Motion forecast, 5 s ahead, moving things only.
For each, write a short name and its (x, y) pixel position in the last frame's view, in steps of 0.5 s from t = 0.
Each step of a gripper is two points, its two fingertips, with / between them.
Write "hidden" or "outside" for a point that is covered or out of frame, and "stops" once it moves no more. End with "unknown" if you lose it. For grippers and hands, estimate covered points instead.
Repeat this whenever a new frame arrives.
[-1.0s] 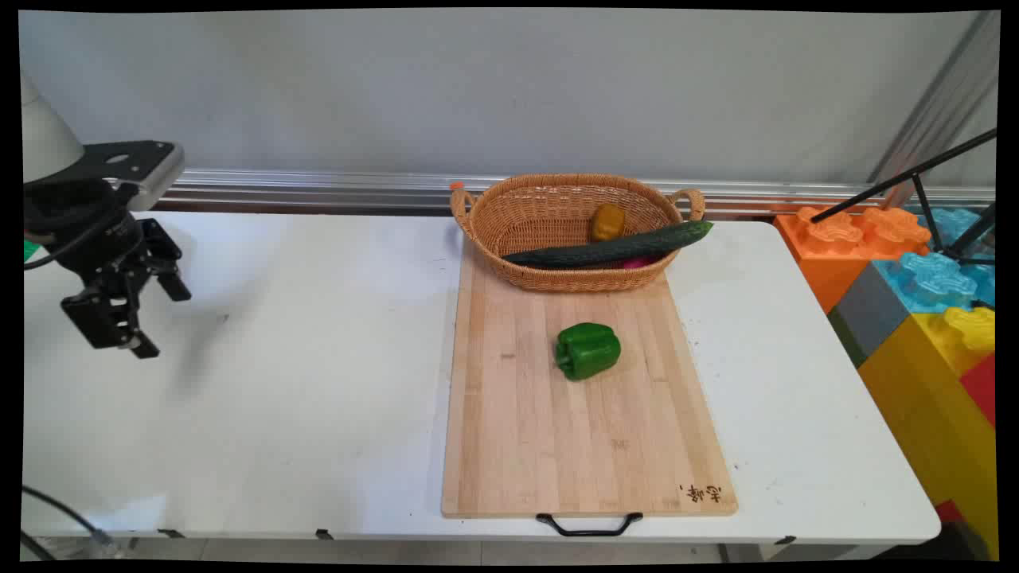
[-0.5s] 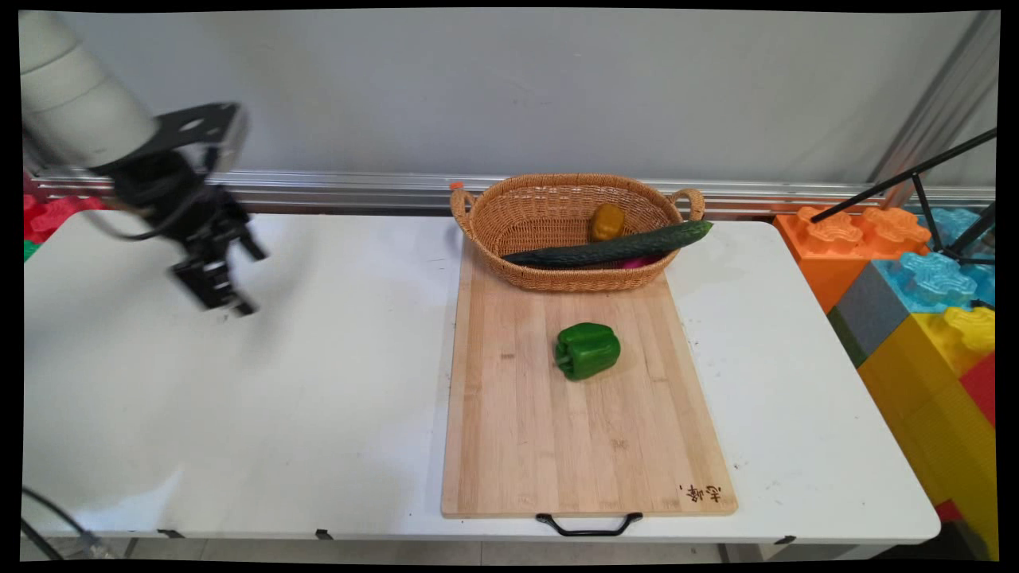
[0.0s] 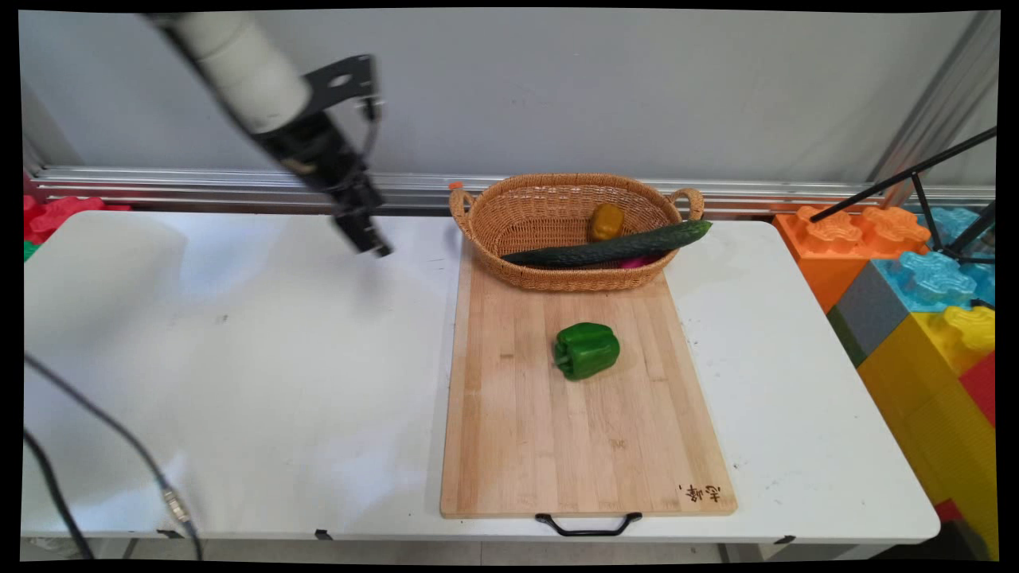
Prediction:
yellow-brown potato: (607, 224) (607, 224) (607, 224) (607, 224) (607, 224) (606, 217) (605, 205) (588, 194) (565, 184) (522, 220) (482, 280)
black two-finger gripper: (387, 251)/(374, 213) (484, 223)/(468, 194) (553, 209)/(535, 187) (602, 206)/(577, 191) (621, 216)/(586, 206) (628, 214)/(590, 206) (626, 205)/(590, 195) (609, 195)/(575, 184) (586, 185)/(553, 172) (543, 227)/(516, 204) (497, 293)/(480, 262)

